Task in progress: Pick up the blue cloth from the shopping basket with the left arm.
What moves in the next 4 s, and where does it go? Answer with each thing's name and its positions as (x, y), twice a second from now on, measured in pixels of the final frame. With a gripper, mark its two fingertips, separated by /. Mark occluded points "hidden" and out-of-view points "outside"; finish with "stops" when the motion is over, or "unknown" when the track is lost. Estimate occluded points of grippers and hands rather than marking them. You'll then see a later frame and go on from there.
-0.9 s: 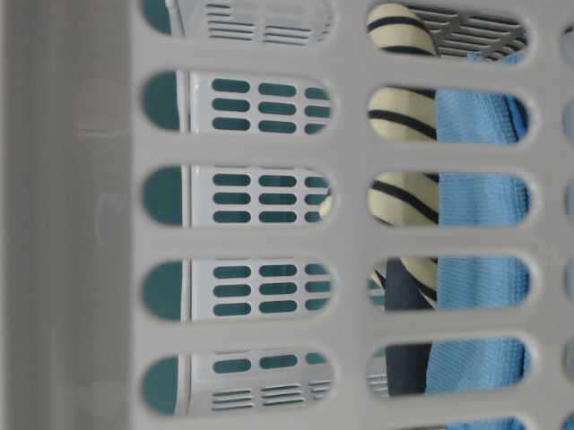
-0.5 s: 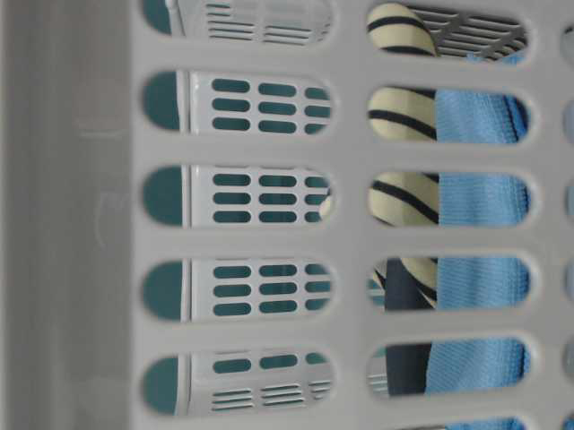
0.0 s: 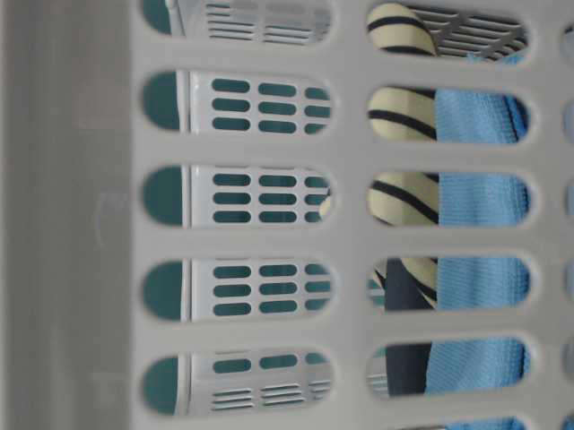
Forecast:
blue cloth: (481, 245) (481, 245) (482, 247) (480, 248) (420, 255) hidden hidden hidden hidden
black robot gripper: outside (335, 262)/(309, 267) (455, 248)/(414, 255) (522, 238)/(502, 244) (395, 226)/(381, 233) outside outside outside outside

